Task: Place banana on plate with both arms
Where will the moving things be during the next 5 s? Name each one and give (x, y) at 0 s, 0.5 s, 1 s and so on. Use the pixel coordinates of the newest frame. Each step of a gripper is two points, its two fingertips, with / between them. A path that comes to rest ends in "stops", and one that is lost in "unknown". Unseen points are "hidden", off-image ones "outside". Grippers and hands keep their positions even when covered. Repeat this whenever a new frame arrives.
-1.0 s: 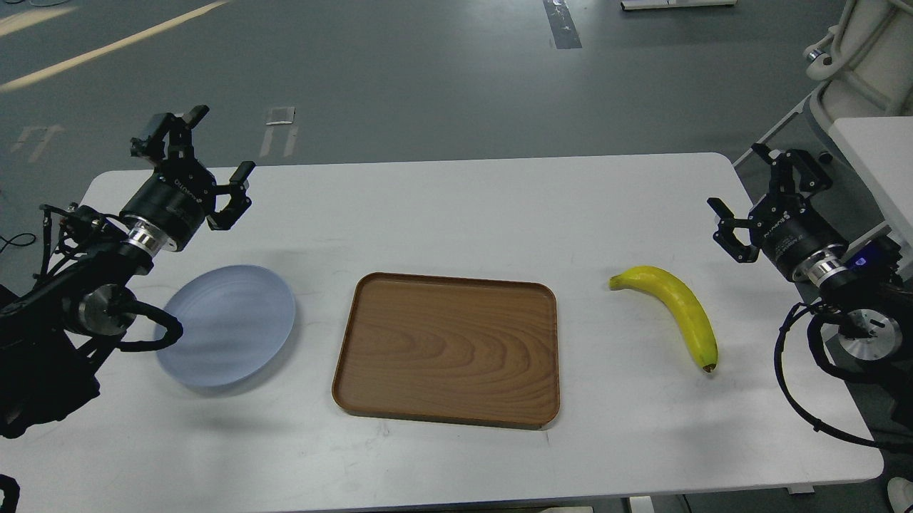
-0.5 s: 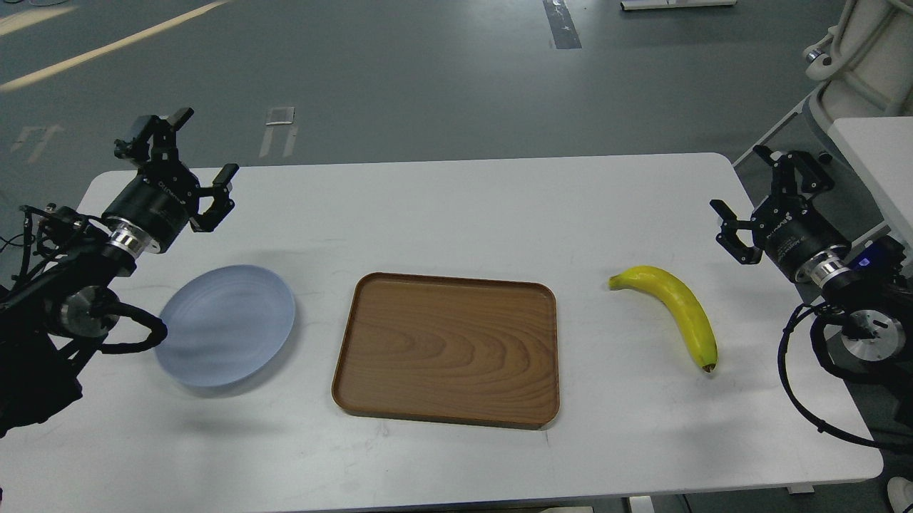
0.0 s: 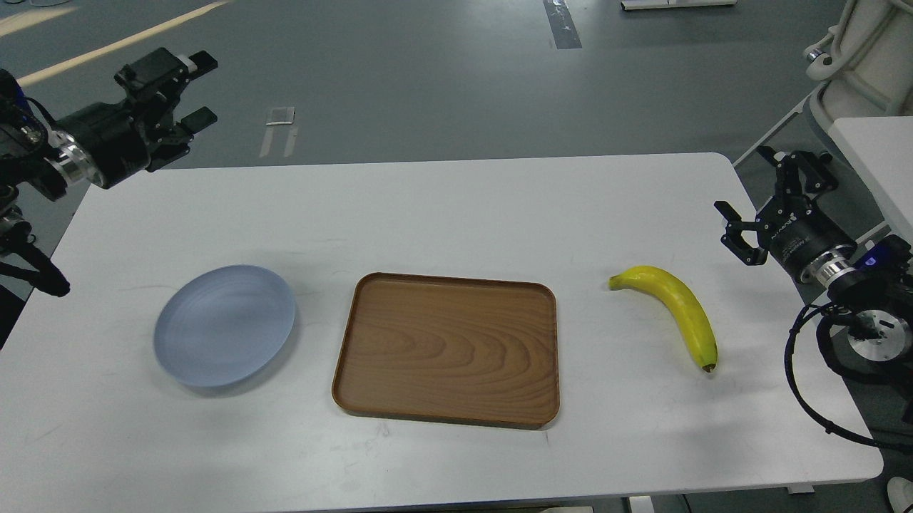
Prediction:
light blue plate: (225, 326) (225, 326) (225, 326) (225, 326) (227, 311) (300, 283) (454, 302) (457, 339) stops
robot's left gripper: (207, 56)/(205, 105) (210, 247)/(163, 241) (188, 296)/(144, 297) (172, 308)/(161, 309) (169, 306)/(169, 306) (231, 219)/(231, 219) (406, 252)/(406, 252) (415, 292)/(415, 292) (429, 294)/(390, 279) (393, 129)/(377, 169) (195, 105)/(239, 158)

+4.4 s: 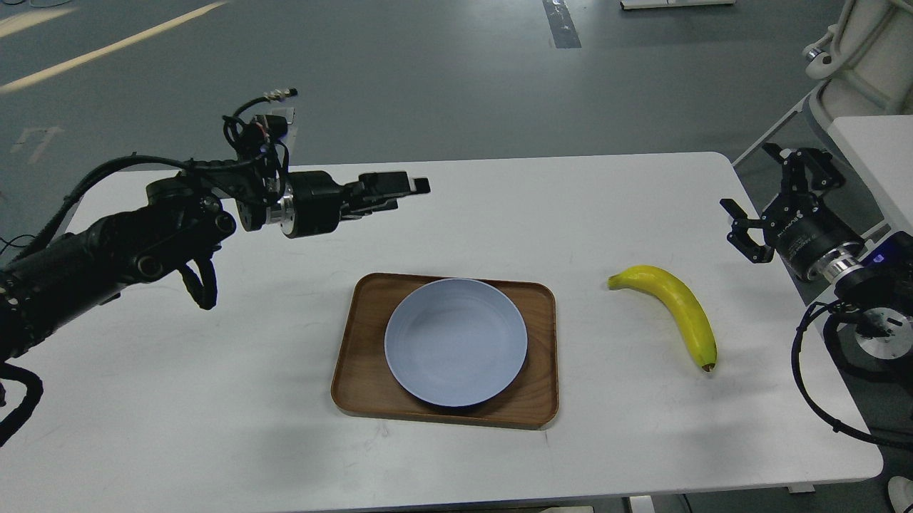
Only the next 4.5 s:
yellow banana: (676, 308) (676, 308) (676, 308) (676, 308) (678, 307) (656, 267) (560, 243) (485, 296) (470, 318) (469, 321)
robot's left gripper: (423, 181)/(391, 201) (206, 88)/(248, 142) (186, 123)/(229, 174) (191, 125)/(232, 176) (193, 124)/(234, 175) (189, 123)/(230, 174) (191, 119)/(233, 170) (191, 115)/(233, 167) stops
robot's right gripper: (771, 147)/(729, 198) (764, 152)/(725, 203) (714, 157)/(732, 196) (673, 283)/(718, 274) (678, 312)/(687, 309) (680, 280)/(680, 280) (552, 247)/(552, 247) (485, 303)/(487, 302) (466, 309)/(503, 284) (571, 97)/(594, 135)

